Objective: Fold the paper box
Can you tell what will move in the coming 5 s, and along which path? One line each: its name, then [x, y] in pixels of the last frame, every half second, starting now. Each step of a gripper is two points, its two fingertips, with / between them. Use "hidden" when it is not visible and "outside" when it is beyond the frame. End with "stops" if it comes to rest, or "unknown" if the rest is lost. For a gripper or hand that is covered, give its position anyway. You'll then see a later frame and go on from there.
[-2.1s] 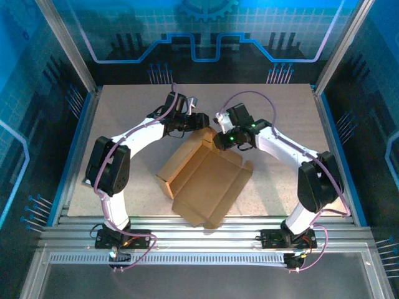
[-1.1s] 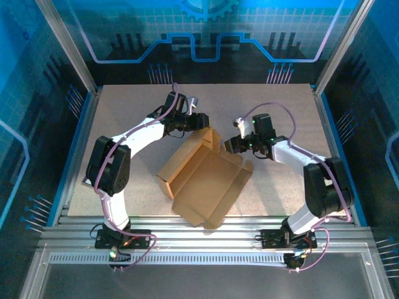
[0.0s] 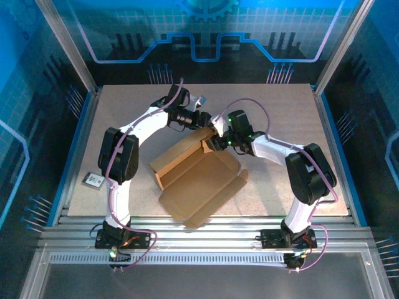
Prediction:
brown cardboard box: [198, 176] [197, 177] [198, 177] [194, 177] [190, 178] stops
robot's left gripper: [208, 126]/[214, 125] [207, 128]/[213, 126] [206, 127]/[211, 125] [205, 127]/[211, 126] [207, 129]/[214, 127] [204, 124]/[214, 123] [198, 125]/[210, 130] [204, 127]/[215, 136] [203, 125]/[214, 135] [203, 125]/[215, 135] [202, 129]/[213, 139]
robot's right gripper: [207, 141]/[213, 135] [205, 137]/[208, 134] [206, 134]/[207, 132] [204, 134]/[207, 132] [208, 150]/[215, 145] [218, 159]/[229, 153] [234, 161]/[249, 155] [234, 168]/[252, 161] [235, 170]/[252, 163] stops

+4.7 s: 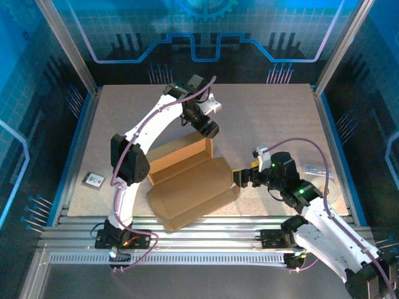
brown cardboard box: [190, 178] [190, 179] [196, 181] [203, 164] [209, 151] [210, 150] [210, 149] [209, 148] [209, 145] [208, 142] [205, 140]
robot's left gripper: [201, 125]/[213, 135] [202, 131]/[213, 139] [204, 131]/[212, 137] [189, 120]/[197, 119] [164, 131]/[168, 124] [161, 140]/[163, 133] [158, 141]/[160, 134] [159, 146]/[160, 140] [163, 156]/[166, 145] [154, 153]/[160, 142] [152, 138]/[163, 132]
robot's right gripper: [234, 172]/[251, 165] [234, 172]/[251, 165] [237, 167]/[255, 165] [243, 157]/[263, 156] [245, 157]/[262, 159] [245, 163]/[255, 166] [246, 163]/[253, 167] [240, 163]/[243, 164] [242, 153]/[243, 153] [243, 147]/[244, 147] [240, 144]/[241, 144]

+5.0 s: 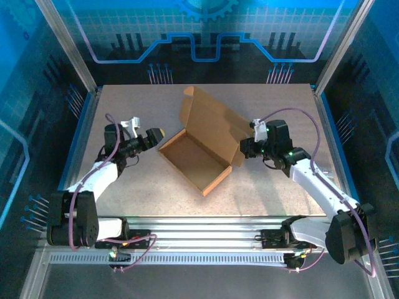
brown cardboard box: [205, 140] [201, 138] [198, 143] [197, 146] [197, 146] [199, 147] [201, 148] [203, 149] [204, 152] [205, 154] [207, 159]
robot's left gripper: [152, 138]/[163, 133] [154, 114]/[167, 112] [159, 109]/[172, 110] [162, 104]/[174, 107] [167, 110]/[176, 112] [169, 111]/[175, 112] [174, 115]/[179, 116] [175, 117]/[179, 118] [174, 123]/[178, 124] [175, 127]/[178, 128] [175, 138]/[177, 138]
robot's right gripper: [240, 144]/[241, 144] [234, 140]/[235, 140] [231, 142]/[232, 142] [230, 144]/[230, 144] [230, 144]/[231, 144] [233, 142]/[234, 142] [234, 141]/[236, 140] [236, 140]/[246, 140] [238, 146]/[250, 146] [243, 150]/[248, 150] [245, 148]/[248, 149]

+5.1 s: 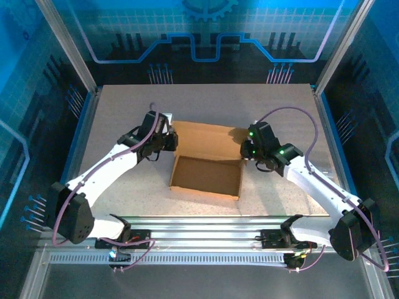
brown cardboard box: [208, 160] [209, 161] [209, 166] [208, 174] [209, 178] [208, 180] [208, 183] [209, 186] stops
robot's left gripper: [174, 140]/[176, 140] [173, 147]/[176, 147] [172, 159]/[174, 159] [173, 163]/[175, 163] [172, 167]/[174, 167] [171, 168]/[173, 168] [170, 172]/[174, 172] [165, 178]/[179, 179] [170, 188]/[188, 198] [183, 182]/[196, 199] [174, 147]/[193, 152]
robot's right gripper: [244, 148]/[248, 148] [243, 147]/[245, 147] [242, 157]/[244, 158] [239, 161]/[248, 161] [235, 170]/[250, 167] [243, 172]/[257, 167] [241, 165]/[254, 165] [239, 174]/[251, 176] [239, 172]/[251, 175] [239, 171]/[251, 174] [238, 176]/[252, 178]

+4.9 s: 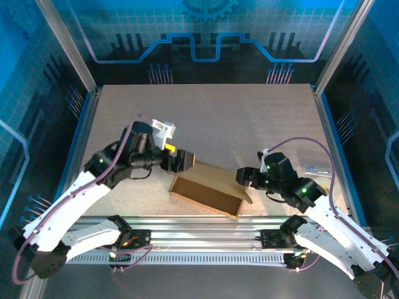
brown cardboard box: [209, 187] [208, 188] [206, 189] [205, 189] [205, 179] [207, 173] [207, 173] [208, 172] [209, 168] [214, 168] [214, 168]
robot's left gripper: [176, 149]/[194, 157] [181, 161]/[194, 165] [179, 184]/[190, 185] [180, 185]/[191, 184] [180, 180]/[192, 178] [181, 171]/[194, 168] [178, 169]/[192, 166] [180, 171]/[194, 168] [181, 168]/[195, 165] [171, 162]/[189, 158] [173, 167]/[191, 162]
robot's right gripper: [238, 174]/[251, 176] [241, 182]/[251, 183] [240, 186]/[248, 188] [239, 184]/[246, 185] [235, 167]/[241, 168] [228, 161]/[235, 160] [226, 173]/[234, 172] [225, 176]/[233, 177] [223, 170]/[233, 170] [228, 166]/[248, 166] [234, 165]/[254, 165]

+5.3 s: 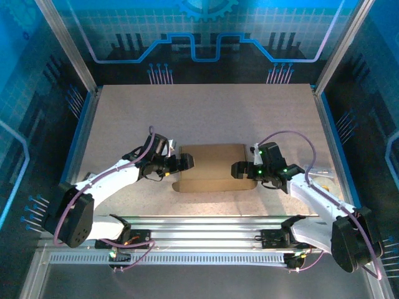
robot's left gripper: [175, 169]/[192, 164] [177, 171]/[194, 166] [178, 172]/[195, 166] [177, 172]/[194, 166] [178, 171]/[195, 166] [178, 163]/[194, 157] [178, 165]/[194, 155] [178, 160]/[192, 147] [177, 160]/[191, 147] [177, 156]/[191, 142] [178, 153]/[191, 138]
robot's right gripper: [234, 170]/[252, 171] [232, 169]/[249, 171] [231, 169]/[249, 170] [232, 169]/[250, 171] [230, 168]/[247, 170] [232, 161]/[250, 163] [235, 157]/[253, 163] [236, 153]/[253, 162] [235, 154]/[252, 164] [235, 150]/[252, 161] [239, 144]/[254, 157]

